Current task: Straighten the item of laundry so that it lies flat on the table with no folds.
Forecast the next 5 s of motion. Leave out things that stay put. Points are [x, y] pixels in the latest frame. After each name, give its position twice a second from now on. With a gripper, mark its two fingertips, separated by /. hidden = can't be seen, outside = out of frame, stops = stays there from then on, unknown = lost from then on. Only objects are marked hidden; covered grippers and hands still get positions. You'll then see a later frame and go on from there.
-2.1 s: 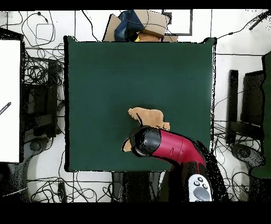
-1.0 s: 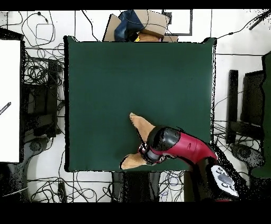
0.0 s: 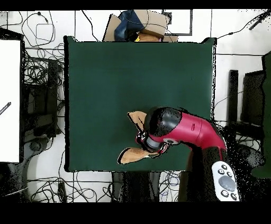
tan towel: [147, 137] [152, 122] [152, 112] [151, 110] stops
gripper: [148, 149]/[148, 149] [155, 133]/[155, 133] [156, 121]/[156, 121] [153, 118]/[153, 118] [153, 116]/[153, 116] [153, 115]/[153, 115] [148, 113]/[156, 116] [148, 111]/[156, 114] [150, 108]/[159, 111] [154, 111]/[163, 115] [173, 100]/[181, 105]

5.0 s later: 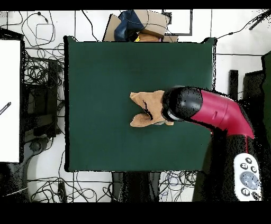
tan towel: [152, 108] [152, 108] [152, 109] [152, 111] [151, 112] [146, 113] [138, 113] [134, 114] [131, 114] stops
gripper: [174, 100]/[183, 104] [182, 99]/[190, 102] [168, 109]/[174, 112] [168, 115]/[168, 115] [167, 114]/[167, 114] [158, 116]/[158, 116] [143, 114]/[143, 114] [126, 117]/[126, 117] [115, 124]/[115, 124] [119, 127]/[119, 127] [132, 124]/[132, 124]

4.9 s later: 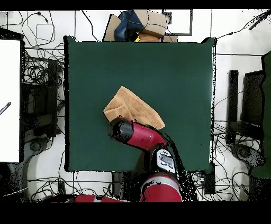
gripper: [127, 125]/[127, 125] [136, 126]/[136, 126] [141, 122]/[141, 122] [152, 117]/[152, 117] [156, 112]/[156, 112] [154, 114]/[154, 114] [153, 114]/[153, 114] [147, 110]/[147, 110] [142, 109]/[142, 109] [141, 114]/[141, 114] [141, 113]/[141, 113]

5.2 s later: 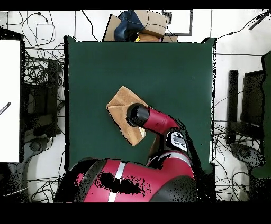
tan towel: [133, 116] [130, 114] stops
gripper: [141, 113]/[141, 113] [137, 110]/[137, 110] [126, 106]/[126, 106] [123, 103]/[123, 103] [123, 99]/[123, 99] [109, 105]/[109, 105] [110, 108]/[110, 108] [118, 111]/[118, 111] [126, 113]/[126, 113] [130, 114]/[130, 114] [133, 113]/[133, 113]

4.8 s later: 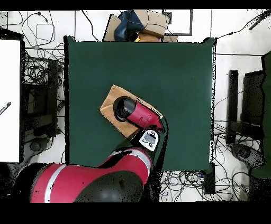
gripper: [133, 113]/[133, 113] [133, 113]/[133, 113] [136, 109]/[136, 109] [144, 105]/[144, 105] [152, 104]/[152, 104] [152, 104]/[152, 104] [150, 105]/[150, 105] [140, 110]/[140, 110] [137, 109]/[137, 109] stops

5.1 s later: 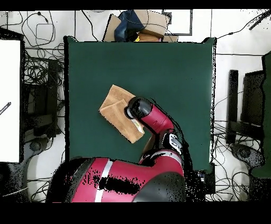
gripper: [138, 109]/[138, 109] [137, 109]/[137, 109] [132, 108]/[132, 108] [127, 107]/[127, 107] [127, 107]/[127, 107] [125, 105]/[125, 105] [119, 103]/[119, 103] [114, 104]/[114, 104] [112, 103]/[112, 103] [113, 108]/[113, 108] [115, 110]/[115, 110]

